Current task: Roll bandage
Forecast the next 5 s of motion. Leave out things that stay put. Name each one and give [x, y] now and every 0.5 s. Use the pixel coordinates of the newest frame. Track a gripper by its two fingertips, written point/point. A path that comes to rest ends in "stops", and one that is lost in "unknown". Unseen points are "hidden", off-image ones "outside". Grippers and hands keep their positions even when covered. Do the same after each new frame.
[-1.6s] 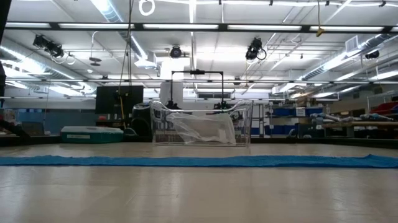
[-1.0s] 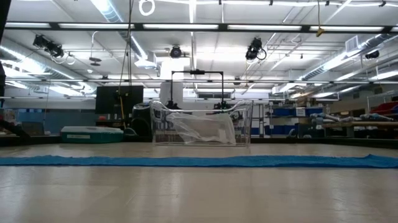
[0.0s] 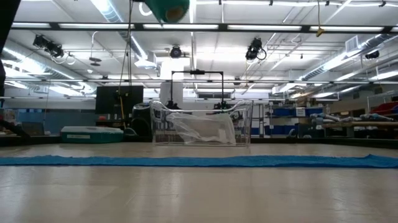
green bandage roll: [168, 5] [141, 81] [121, 116] [136, 136] stops
left gripper: [166, 1]/[167, 7] [138, 72]/[143, 78] [119, 110]/[125, 113] [134, 126]/[141, 127] [141, 89]/[144, 88] [206, 63]/[197, 70] [214, 81]/[204, 88] [216, 105]/[208, 107] [223, 113]/[214, 115] [239, 103]/[230, 108] [227, 111]/[221, 113]

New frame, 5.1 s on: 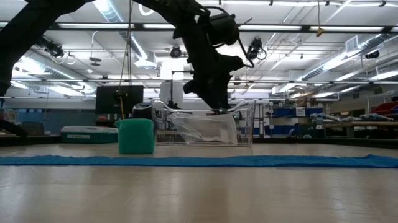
clear plastic zip bag: [205, 128] [205, 128] [205, 128] [205, 128] [205, 128] [205, 129] [204, 129] [207, 114] [212, 87] [217, 61] [227, 12]
left gripper: [225, 113]/[220, 114] [217, 118]/[208, 119] [211, 117]/[209, 118] [202, 109]/[195, 111] [193, 104]/[184, 107] [189, 111]/[183, 113] [185, 119]/[181, 119] [187, 103]/[184, 103] [193, 72]/[190, 72] [198, 41]/[195, 40] outside

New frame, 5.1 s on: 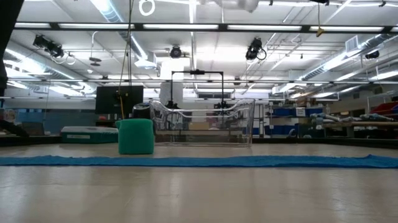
clear plastic zip bag: [229, 1] hidden hidden hidden hidden hidden hidden hidden hidden [262, 3] [259, 2]

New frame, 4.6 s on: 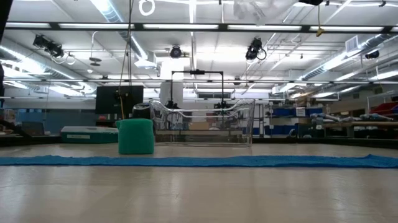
clear plastic zip bag: [262, 3] [259, 2] [255, 1] hidden hidden [246, 3] [246, 1] [249, 0] [258, 1] [268, 2] [267, 1]

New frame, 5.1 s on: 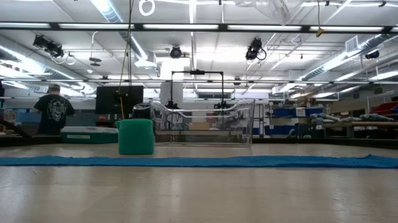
clear plastic zip bag: [267, 1] [260, 1] [246, 2] [223, 3] [193, 5] [178, 10] [180, 16] [182, 22] [179, 25] [176, 29] [153, 27]

